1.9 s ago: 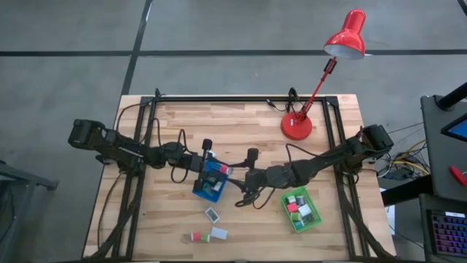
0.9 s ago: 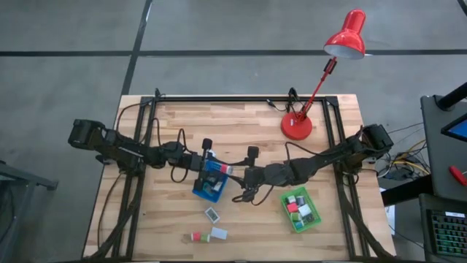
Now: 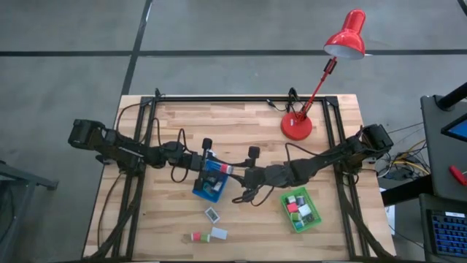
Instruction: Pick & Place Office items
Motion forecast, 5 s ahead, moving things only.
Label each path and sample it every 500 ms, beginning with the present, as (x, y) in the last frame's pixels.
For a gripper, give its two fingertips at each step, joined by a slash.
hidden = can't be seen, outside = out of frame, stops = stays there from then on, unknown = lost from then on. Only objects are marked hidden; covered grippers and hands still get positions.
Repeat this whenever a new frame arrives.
pink thread spool: (226, 169) (229, 169) (231, 169) (247, 175) (265, 182) (281, 192) (291, 208) (291, 208) (290, 207) (290, 207) hidden
robot's left gripper: (227, 166)/(226, 173) (228, 164)/(224, 180) (226, 164)/(221, 184) stops
robot's right gripper: (228, 172)/(229, 166) (228, 171)/(229, 165) (231, 172)/(232, 166) (246, 179)/(248, 173) (268, 185)/(269, 180) (281, 193)/(283, 187) (293, 204)/(295, 199) (300, 211)/(301, 206) (300, 214)/(301, 209) (300, 214)/(302, 209) (297, 217)/(300, 204)

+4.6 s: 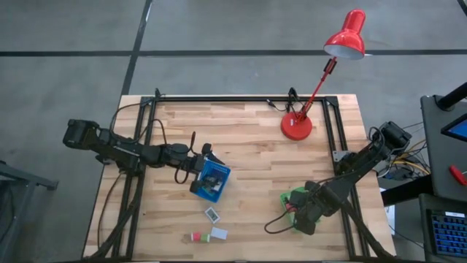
robot's left gripper: (225, 165)/(219, 185) (225, 165)/(219, 185) (219, 167)/(212, 187) (208, 185)/(199, 202) (196, 202)/(187, 222) (194, 212)/(188, 233) (197, 223)/(193, 245) (196, 227)/(196, 249) (195, 227)/(195, 249) (194, 227)/(195, 248) (194, 228)/(195, 243)
robot's right gripper: (300, 214)/(301, 208) (295, 215)/(298, 203) (279, 212)/(281, 199) (276, 211)/(277, 197) (276, 211)/(277, 197) (277, 211)/(278, 197) (281, 217)/(281, 203) (285, 222)/(285, 207) stops

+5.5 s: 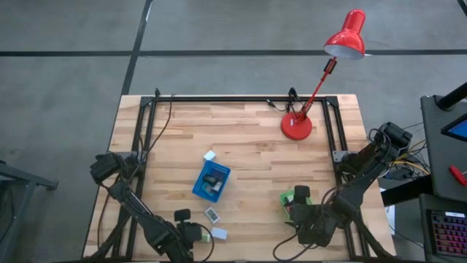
pink thread spool: hidden hidden hidden (200, 224) (213, 219) (228, 212) (234, 209) (237, 210) stops
robot's left gripper: (195, 232)/(195, 238) (192, 232)/(192, 239) (192, 226)/(192, 233) (199, 221)/(199, 227) (210, 215)/(211, 221) (228, 207)/(228, 213) (233, 205)/(233, 211) (237, 206)/(237, 212) stops
robot's right gripper: (286, 222)/(285, 207) (285, 222)/(285, 207) (283, 219)/(282, 205) (274, 224)/(273, 209) (265, 223)/(263, 208) (251, 222)/(250, 207) (243, 219)/(243, 205) (243, 218)/(243, 204) (243, 218)/(243, 204) (242, 216)/(242, 204) (243, 212)/(243, 205)

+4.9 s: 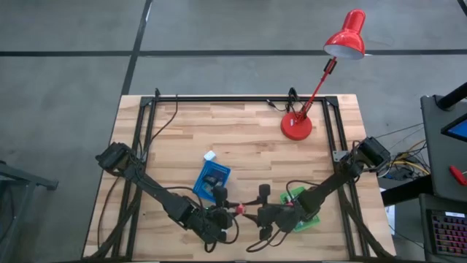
pink thread spool: (240, 209) (240, 209) (240, 210) (241, 212) (241, 214) (241, 210) (246, 205) (265, 201) (281, 196) (292, 194) (297, 197)
robot's left gripper: (239, 205)/(239, 212) (240, 206)/(240, 212) (240, 206)/(240, 213) (240, 207)/(240, 213) (241, 210)/(239, 219) (240, 208)/(237, 229) (234, 208)/(230, 230) (230, 206)/(227, 227) (222, 199)/(221, 220) (219, 196)/(218, 217) (218, 195)/(218, 216)
robot's right gripper: (243, 213)/(243, 205) (242, 212)/(243, 204) (242, 211)/(242, 205) (242, 212)/(242, 206) (242, 213)/(242, 207) (243, 211)/(243, 205) (248, 208)/(248, 202) (266, 205)/(267, 199) (285, 201)/(286, 196) (296, 200)/(297, 195) (298, 204)/(299, 199)

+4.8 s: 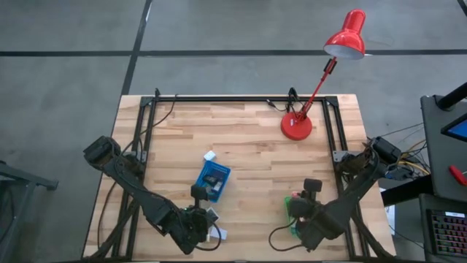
pink thread spool: (296, 195) (298, 200) (301, 204) hidden hidden hidden hidden hidden hidden hidden hidden
robot's left gripper: (218, 195)/(218, 216) (216, 195)/(216, 216) (213, 202)/(211, 223) (204, 214)/(198, 235) (204, 229)/(197, 251) (204, 231)/(199, 253) (205, 227)/(201, 249) (205, 227)/(203, 247) (205, 231)/(203, 247) (205, 232)/(203, 246) (204, 236)/(203, 241)
robot's right gripper: (297, 200)/(298, 195) (303, 209)/(304, 203) (302, 214)/(303, 209) (301, 215)/(303, 206) (297, 216)/(300, 202) stops

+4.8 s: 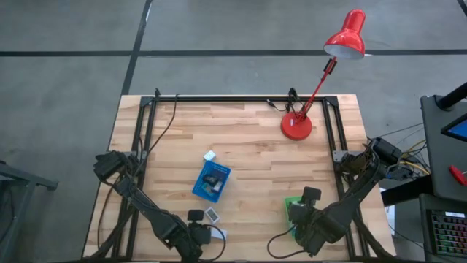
robot's left gripper: (205, 235)/(204, 242) (202, 236)/(201, 242) (201, 236)/(201, 236) (200, 237)/(200, 237) (203, 237)/(201, 245) (203, 232)/(197, 248) (204, 231)/(193, 241) (208, 232)/(195, 236) (205, 229)/(193, 233) (205, 235)/(198, 238) (200, 236)/(199, 237)
robot's right gripper: (296, 216)/(298, 203) (295, 216)/(298, 203) (279, 222)/(281, 208) (274, 226)/(275, 212) (275, 227)/(276, 213) stops

